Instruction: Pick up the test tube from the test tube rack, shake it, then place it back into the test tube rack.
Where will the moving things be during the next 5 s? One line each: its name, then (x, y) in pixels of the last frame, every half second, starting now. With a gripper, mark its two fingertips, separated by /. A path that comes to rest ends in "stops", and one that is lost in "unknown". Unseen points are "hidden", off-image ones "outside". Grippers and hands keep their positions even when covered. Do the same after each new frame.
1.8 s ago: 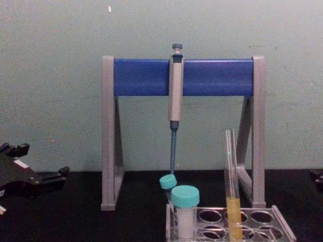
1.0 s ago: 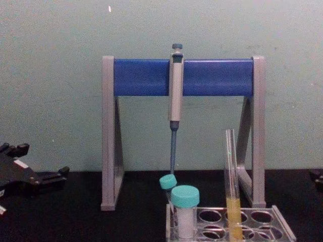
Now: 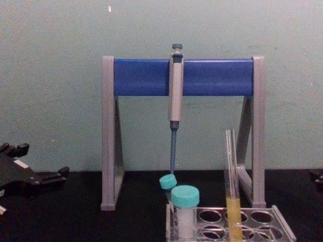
robot's right gripper: (313, 173)/outside (313, 173)/outside (313, 173)/outside (307, 173)/outside (278, 167)/(314, 153) (241, 173)/(273, 160) (215, 182)/(245, 169) (206, 176)/(235, 164) (203, 172)/(232, 161) (206, 171)/(229, 162) (214, 168)/(223, 164)

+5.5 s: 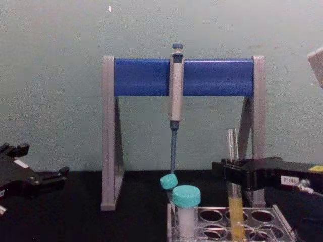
glass test tube with yellow liquid: (235, 190) (237, 174) (239, 158) (238, 127) (240, 127) (243, 135) (244, 140) (242, 132) (249, 129) (259, 135) (244, 141)
robot's right gripper: (216, 167)/(223, 165) (215, 157)/(222, 154) (221, 133)/(228, 129) (221, 101)/(229, 98) (224, 102)/(231, 99) (244, 110)/(252, 106) (219, 110)/(226, 107) (217, 104)/(225, 100) (232, 105)/(240, 102) (246, 108)/(254, 105) (226, 117)/(234, 114)

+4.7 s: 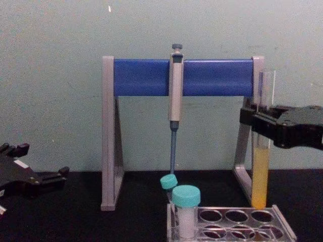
glass test tube with yellow liquid: (263, 140) (231, 143) (227, 127) (243, 127) (255, 127) (242, 134) (236, 137) (240, 133) (242, 131) (241, 130) (243, 128)
robot's right gripper: (244, 113)/(252, 110) (213, 114)/(221, 111) (210, 101)/(218, 98) (228, 101)/(236, 99) (239, 102)/(247, 99) (234, 117)/(242, 113) (209, 106)/(217, 103) (224, 107)/(233, 104) (227, 106)/(235, 104) (226, 106)/(234, 103) (227, 99)/(235, 96)

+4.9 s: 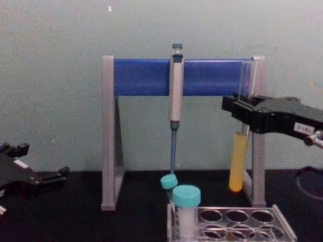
glass test tube with yellow liquid: (242, 126) (245, 136) (245, 146) (244, 152) (242, 167) (241, 181) (241, 188) (241, 193) (241, 193) (239, 191) (238, 191)
robot's right gripper: (227, 100)/(235, 98) (227, 105)/(236, 102) (230, 119)/(238, 116) (227, 125)/(236, 122) (226, 141)/(234, 137) (225, 156)/(233, 152) (225, 165)/(233, 161) (226, 171)/(235, 167) (226, 171)/(234, 168) (218, 175)/(240, 165) (212, 178)/(246, 163)

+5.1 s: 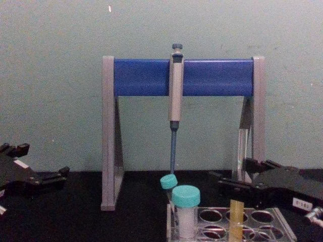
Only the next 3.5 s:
robot's right gripper: (212, 178)/(246, 163) (216, 176)/(250, 161) (243, 176)/(279, 160) (294, 176)/outside (299, 205)/outside (297, 215)/outside stops

